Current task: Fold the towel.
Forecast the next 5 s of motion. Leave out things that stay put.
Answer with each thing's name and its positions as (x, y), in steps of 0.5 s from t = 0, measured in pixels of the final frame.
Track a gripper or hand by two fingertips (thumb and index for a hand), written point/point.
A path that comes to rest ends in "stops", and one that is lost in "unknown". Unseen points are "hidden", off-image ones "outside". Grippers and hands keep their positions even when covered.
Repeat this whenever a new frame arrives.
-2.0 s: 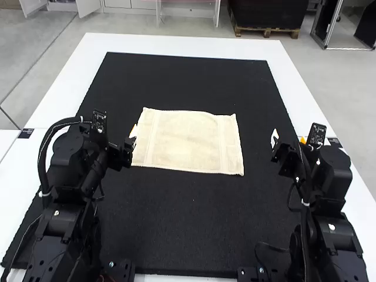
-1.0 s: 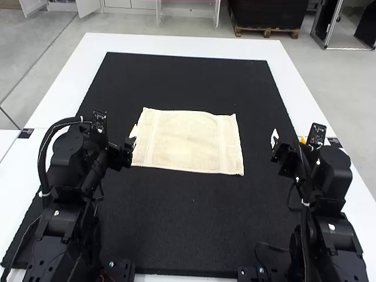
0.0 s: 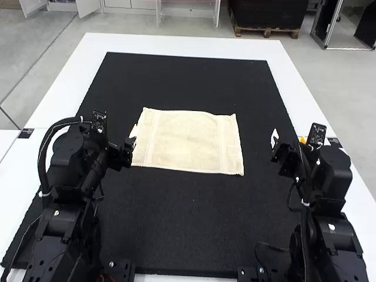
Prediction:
robot's left gripper: (107, 118)/(135, 127) (105, 110)/(134, 123) (93, 91)/(126, 103) (76, 40)/(115, 53) (90, 67)/(120, 71) (118, 68)/(142, 68) (129, 83)/(150, 83) (134, 104)/(154, 104) (133, 107)/(153, 107) (134, 112)/(154, 112) (136, 111)/(155, 111)
robot's right gripper: (276, 130)/(304, 134) (275, 129)/(302, 131) (282, 107)/(315, 103) (301, 62)/(342, 54) (291, 53)/(324, 48) (244, 79)/(268, 73) (246, 95)/(267, 91) (246, 107)/(265, 104) (233, 117)/(251, 115) (229, 114)/(246, 112) (226, 110)/(242, 108)

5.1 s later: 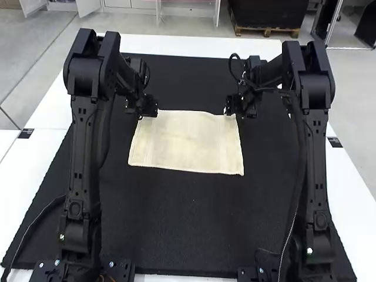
cream towel: (186, 141) (186, 141) (186, 141) (186, 141) (186, 141) (186, 142) (187, 141) (187, 139) (188, 137) (186, 146) (186, 149)
human hand: outside outside outside outside outside outside outside outside outside (14, 7)/(11, 11) (77, 5)/(73, 8)
robot's left gripper: (136, 111)/(155, 110) (137, 110)/(156, 110) (137, 111)/(155, 108) (137, 111)/(155, 108) (137, 111)/(155, 108) (145, 122)/(162, 121) (139, 119)/(141, 118) (142, 114)/(142, 114) (142, 113)/(142, 113) (138, 117)/(138, 117) (133, 127)/(133, 127)
robot's right gripper: (226, 113)/(242, 111) (229, 111)/(239, 112) (231, 112)/(241, 115) (231, 112)/(241, 115) (231, 112)/(241, 115) (226, 126)/(232, 129) (233, 123)/(233, 123) (236, 123)/(236, 123) (239, 105)/(239, 105) (241, 132)/(241, 132) (243, 134)/(243, 134)

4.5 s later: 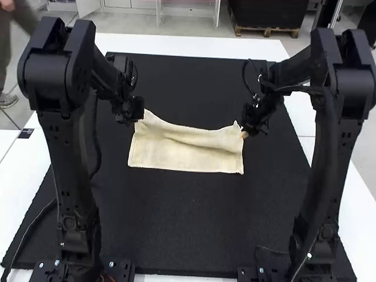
cream towel: (186, 147) (186, 149) (186, 151) (186, 155) (187, 157) (187, 158) (187, 158) (186, 158) (184, 158) (182, 158) (179, 157)
human hand: (14, 7)/(11, 11) (80, 4)/(76, 8) (146, 2)/(142, 5) (207, 11)/(203, 16) (297, 29)/(292, 34) outside outside outside outside outside outside
robot's left gripper: (138, 117)/(138, 117) (133, 127)/(133, 127) (129, 133)/(129, 133) (129, 144)/(129, 144) (119, 147)/(132, 148) (112, 147)/(136, 150) (109, 146)/(134, 149) (109, 147)/(134, 149) (110, 146)/(135, 148) (115, 142)/(139, 146) (115, 142)/(139, 147)
robot's right gripper: (241, 132)/(241, 132) (243, 134)/(243, 134) (245, 142)/(245, 142) (246, 151)/(246, 151) (245, 152)/(246, 153) (236, 153)/(253, 160) (232, 154)/(247, 163) (236, 157)/(245, 163) (227, 161)/(228, 161) (227, 161)/(227, 161) (221, 160)/(221, 160)

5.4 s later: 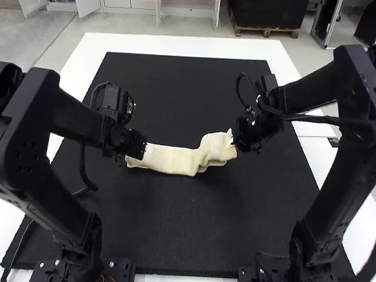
cream towel: (182, 155) (182, 153) (177, 145) (172, 147) (167, 149) (162, 151) (159, 151) (156, 152) (153, 154) stops
robot's left gripper: (120, 138)/(144, 144) (124, 146)/(147, 153) (124, 148)/(147, 155) (115, 148)/(139, 152) (104, 138)/(129, 138) (104, 138)/(129, 138) (104, 138)/(129, 138) (94, 133)/(120, 131) (88, 133)/(114, 130) stops
robot's right gripper: (228, 144)/(228, 144) (223, 131)/(223, 131) (202, 103)/(202, 103) (187, 107)/(187, 107) (172, 133)/(172, 133) (160, 124)/(160, 124) (149, 125)/(149, 125) (146, 135)/(146, 135) (140, 135)/(140, 135) (136, 137)/(136, 137) (134, 129)/(144, 133)

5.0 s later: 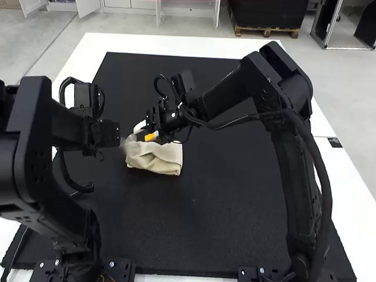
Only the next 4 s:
robot's left gripper: (89, 134)/(115, 130) (91, 133)/(117, 129) (105, 108)/(131, 107) (82, 54)/(117, 55) (66, 47)/(106, 52) (71, 51)/(111, 59) (90, 69)/(125, 78) (105, 85)/(135, 95) (112, 108)/(140, 118)
robot's right gripper: (134, 129)/(144, 133) (154, 115)/(170, 118) (217, 70)/(236, 77) (247, 58)/(270, 65) (271, 54)/(299, 62) (287, 62)/(318, 68) (287, 83)/(318, 86) (275, 95)/(305, 94) (267, 116)/(296, 116)

